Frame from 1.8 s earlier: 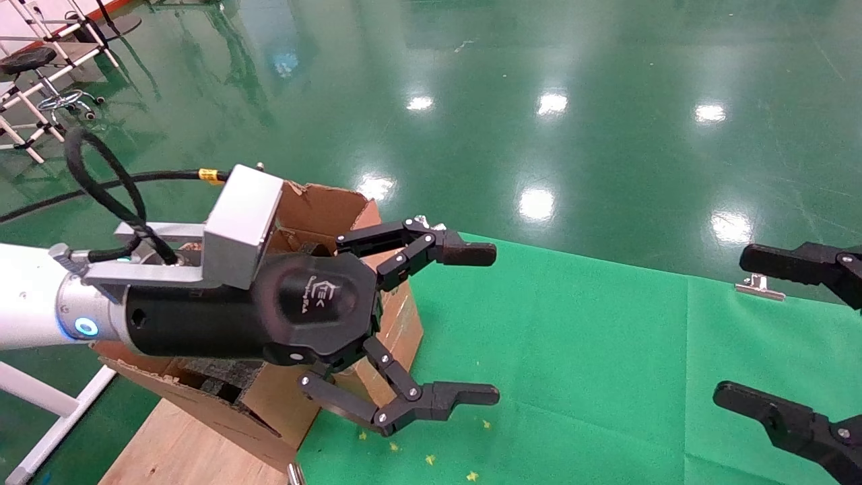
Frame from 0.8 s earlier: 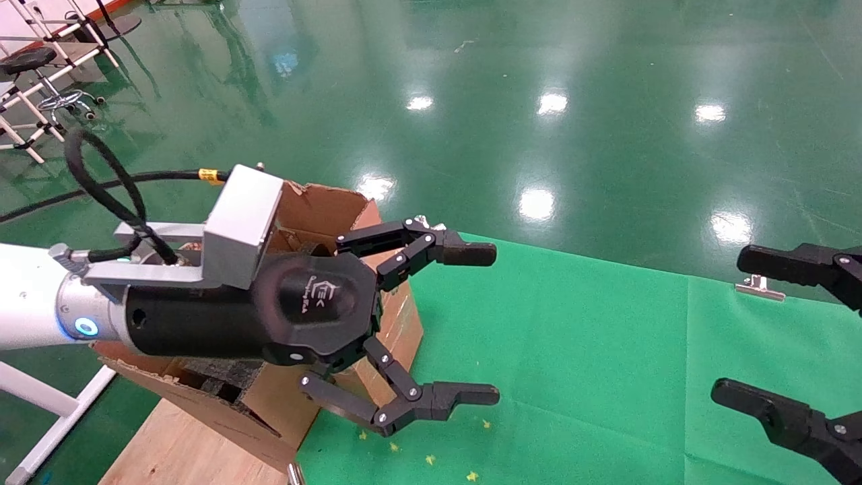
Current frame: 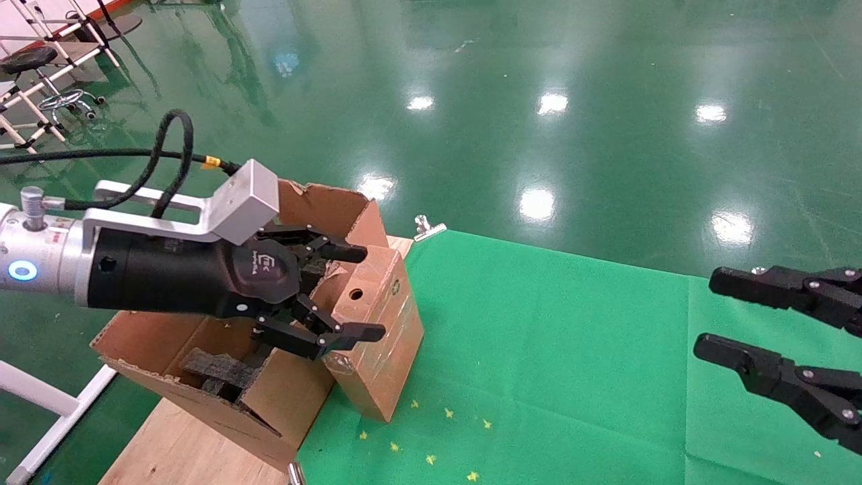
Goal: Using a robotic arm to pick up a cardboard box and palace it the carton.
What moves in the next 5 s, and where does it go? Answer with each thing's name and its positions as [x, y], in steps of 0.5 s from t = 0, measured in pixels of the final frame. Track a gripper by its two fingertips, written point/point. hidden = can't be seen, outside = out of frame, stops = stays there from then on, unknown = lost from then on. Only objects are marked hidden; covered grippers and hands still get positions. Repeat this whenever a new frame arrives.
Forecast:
small taped cardboard box: [369, 331] [369, 331] [369, 331] [369, 331] [369, 331] [369, 331] [368, 335] [354, 261] [325, 92] [181, 179] [182, 244]
robot's left gripper: [391, 329]/[382, 261] [383, 319]/[371, 259] [377, 291]/[351, 254] [377, 321]/[347, 290] [376, 336]/[345, 303] [375, 335]/[347, 305] [374, 331]/[355, 311] [380, 284]/[371, 277] [292, 102]/[285, 99] [179, 157]/[173, 155] [171, 221]/[166, 219]
robot's right gripper: [850, 394]/outside [841, 361]/[846, 336] [841, 352]/[842, 345] [841, 351]/[842, 345] [841, 353]/[843, 343] [842, 372]/[851, 327] [858, 408]/outside outside stops

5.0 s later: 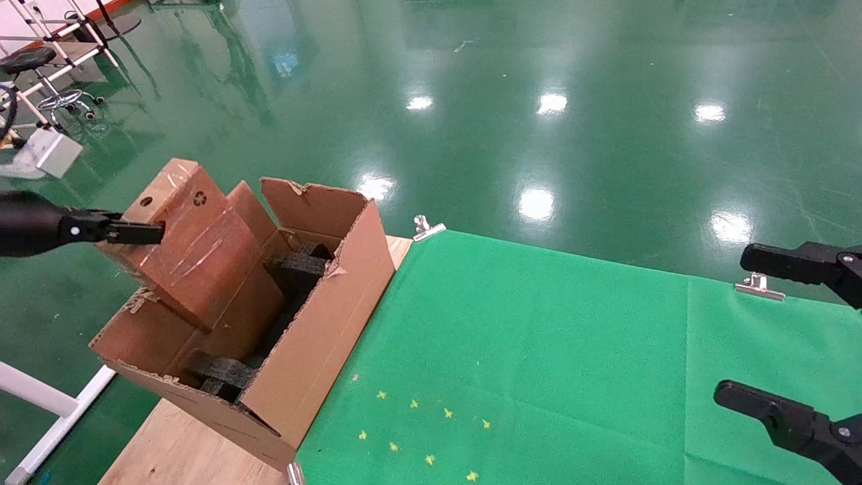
small taped cardboard box: [182, 244] [187, 272] [202, 280] [213, 292] [217, 300] [215, 304] [230, 313] [241, 320] [242, 321] [250, 329] [259, 337]
robot's left gripper: [171, 221]/[166, 219] [173, 249]/[168, 247] [181, 259]/[175, 257] [193, 275]/[188, 273] [206, 292]/[202, 290] [208, 296]/[204, 294] [226, 306]/[222, 305] [235, 318]/[231, 317] [236, 320]/[230, 318] [240, 311]/[225, 307] [251, 270]/[222, 264]

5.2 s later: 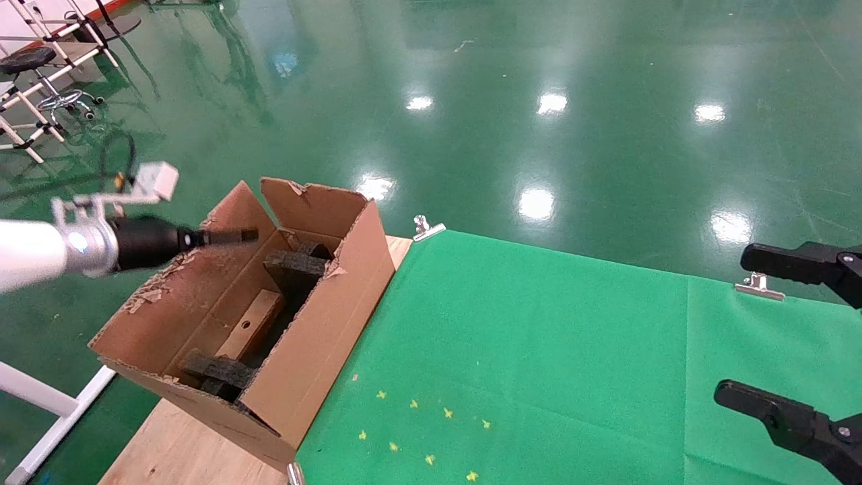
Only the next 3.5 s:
robot's left gripper: [260, 235]/[228, 232] [295, 171]/[271, 183] [314, 164]/[292, 173] [354, 174]/[333, 162] [403, 210]/[385, 172] [456, 290]/[447, 212] [495, 398]/[496, 274] [494, 394]/[495, 272]

